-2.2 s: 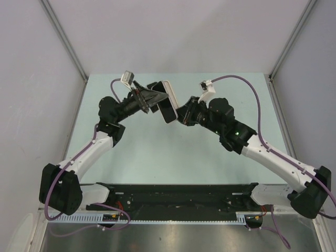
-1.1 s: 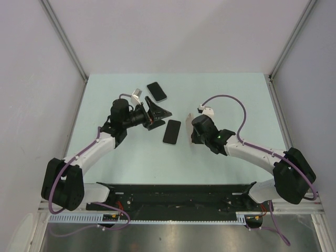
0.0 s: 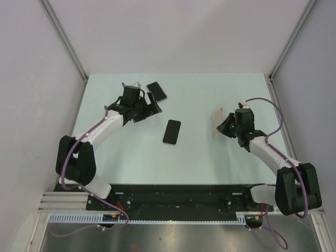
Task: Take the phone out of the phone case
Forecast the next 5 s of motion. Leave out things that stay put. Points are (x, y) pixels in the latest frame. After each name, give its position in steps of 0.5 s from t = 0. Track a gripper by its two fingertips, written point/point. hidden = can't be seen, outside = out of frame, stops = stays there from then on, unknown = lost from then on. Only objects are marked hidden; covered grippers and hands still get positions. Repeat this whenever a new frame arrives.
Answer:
beige phone case: (218, 122) (227, 127) (228, 131) stops
teal phone with black screen: (156, 91) (156, 91) (156, 91) (156, 91) (156, 91) (156, 91) (156, 91) (156, 91) (154, 91) (151, 90) (151, 102)
clear phone case: (156, 91) (156, 91) (156, 91) (156, 91) (156, 91) (156, 91) (156, 91) (156, 91) (154, 91) (151, 90) (151, 102)
robot's left gripper: (145, 117)/(160, 111) (149, 103)/(164, 99) (151, 96)/(166, 92) (151, 100)/(166, 97) (152, 99)/(166, 94) (151, 99)/(165, 95) (150, 99)/(164, 95) (149, 100)/(162, 97) (145, 101)/(160, 98) (144, 99)/(156, 97) (145, 105)/(158, 104)
robot's right gripper: (218, 128)/(219, 128) (227, 129)/(230, 131) (227, 124)/(239, 133) (224, 124)/(236, 133) (222, 124)/(233, 132) (221, 122)/(232, 131) (220, 122)/(230, 130) (220, 121)/(230, 130) (218, 121)/(228, 129) (218, 120)/(228, 129) (217, 119)/(227, 127)

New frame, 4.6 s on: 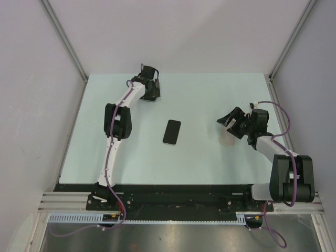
black phone: (172, 132) (172, 132) (172, 132) (172, 132) (172, 132) (172, 132) (172, 132) (178, 130) (212, 118) (224, 118) (224, 118)
teal phone with black screen: (151, 90) (151, 107) (152, 119) (154, 120) (153, 119) (146, 121) (138, 125) (139, 125) (151, 126) (163, 129) (169, 130)
clear phone case: (151, 90) (151, 107) (152, 119) (154, 120) (153, 119) (146, 121) (138, 125) (139, 125) (151, 126) (163, 129) (169, 130)
robot's left gripper: (144, 99)/(157, 97) (146, 110)/(158, 109) (145, 128)/(158, 128) (145, 125)/(160, 127) (148, 125)/(161, 125) (140, 134)/(152, 131) (134, 133)/(147, 129) (133, 132)/(147, 129) (145, 133)/(159, 133) (161, 136)/(174, 136) (164, 137)/(177, 137)
robot's right gripper: (218, 120)/(228, 129) (216, 119)/(225, 127) (209, 127)/(220, 133) (202, 138)/(216, 141) (182, 139)/(197, 139) (165, 133)/(180, 132) (165, 135)/(180, 134) (171, 134)/(184, 133) (208, 118)/(221, 121) (199, 116)/(215, 121) (181, 125)/(189, 135)

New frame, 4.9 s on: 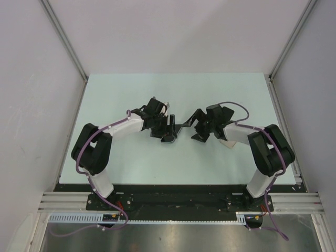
teal phone with black screen: (169, 130) (168, 131) (172, 125) (176, 119) (176, 121) (176, 120) (177, 120) (178, 119) (178, 117) (176, 114) (174, 109)
clear phone case: (169, 130) (168, 131) (172, 125) (176, 119) (176, 121) (176, 120) (177, 120) (178, 119) (178, 117) (176, 114) (174, 109)
robot's left gripper: (164, 137)/(176, 137) (164, 138)/(176, 138) (154, 122)/(168, 119) (165, 128)/(171, 122) (174, 129)/(175, 125) (176, 131)/(177, 127) (178, 128)/(178, 127) (180, 129)/(181, 128) (180, 127)/(180, 126) (178, 124)/(178, 123) (177, 120)/(177, 119)
robot's right gripper: (182, 125)/(192, 136) (173, 130)/(173, 131) (176, 123)/(176, 124) (177, 114)/(177, 115) (177, 117)/(177, 117) (176, 117)/(176, 118) (176, 114)/(176, 115) (181, 106)/(180, 110) (184, 103)/(183, 104) (181, 97)/(181, 98) (179, 90)/(178, 91)

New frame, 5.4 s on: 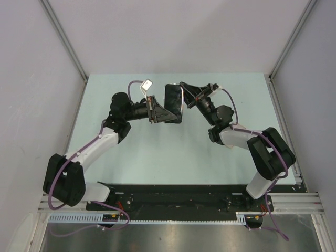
teal phone with black screen: (174, 104) (172, 104) (171, 103) (171, 99) (168, 98) (167, 98) (168, 101) (171, 105) (170, 107) (166, 105) (160, 103)
clear phone case: (174, 104) (172, 104) (171, 103) (171, 99) (168, 98) (167, 98) (168, 101) (171, 105) (170, 107) (166, 105) (160, 103)
robot's left gripper: (177, 116)/(177, 117) (175, 117)/(175, 118) (174, 116)/(174, 117) (173, 113)/(173, 114) (171, 111)/(172, 112) (171, 110)/(171, 112) (171, 114)/(171, 115) (172, 118)/(172, 119) (170, 119)/(169, 119) (169, 119)/(168, 119) (165, 116)/(164, 116)
robot's right gripper: (179, 84)/(178, 85) (179, 82)/(178, 83) (178, 82)/(177, 83) (178, 78)/(176, 79) (175, 74)/(174, 75) (174, 73)/(172, 74) (176, 77)/(175, 78) (182, 86)/(181, 87) (178, 95)/(178, 96) (173, 105)/(175, 106) (165, 101)/(167, 103)

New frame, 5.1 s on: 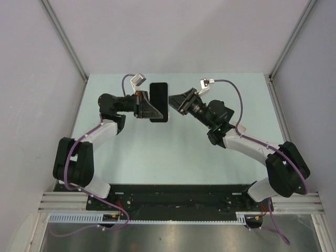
teal phone with black screen: (159, 102) (162, 108) (168, 121) (178, 128) (190, 139) (192, 148) (191, 148) stops
clear phone case: (159, 102) (162, 108) (169, 121) (179, 128) (191, 139) (193, 148) (191, 148) stops
robot's left gripper: (165, 115)/(164, 116) (168, 119)/(168, 119) (172, 108)/(169, 109) (157, 99)/(158, 96) (151, 104)/(156, 97) (150, 107)/(156, 100) (150, 109)/(157, 102) (150, 110)/(157, 103) (156, 115)/(164, 108) (168, 135)/(178, 127) (170, 138)/(181, 131)
robot's right gripper: (162, 99)/(164, 101) (167, 102)/(167, 102) (173, 118)/(173, 118) (185, 125)/(185, 125) (199, 142)/(199, 142) (195, 143)/(197, 143) (192, 143)/(194, 144) (192, 145)/(194, 145) (192, 145)/(194, 145) (192, 146)/(193, 146) (191, 146)/(200, 146)

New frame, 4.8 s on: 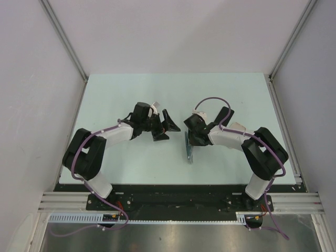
teal phone with black screen: (188, 147) (188, 147) (188, 147) (188, 147) (188, 147) (182, 153) stops
clear phone case: (190, 147) (190, 147) (190, 147) (191, 147) (192, 148) (193, 148) (195, 147) (205, 138) (200, 124) stops
robot's left gripper: (169, 138)/(180, 130) (171, 141)/(183, 133) (173, 133)/(187, 129) (178, 136)/(187, 134) (184, 135)/(187, 134) (176, 139)/(182, 139) (173, 139)/(183, 138) (160, 124)/(174, 121) (153, 127)/(168, 122) (146, 124)/(162, 121) (136, 126)/(152, 124)
robot's right gripper: (191, 146)/(198, 146) (191, 145)/(191, 145) (190, 145)/(191, 145) (190, 145)/(191, 145) (191, 144)/(192, 144) (192, 143)/(193, 143) (192, 142)/(193, 143) (205, 130)/(206, 131) (196, 112)/(210, 118) (218, 107)/(234, 114) (234, 131)/(252, 138)

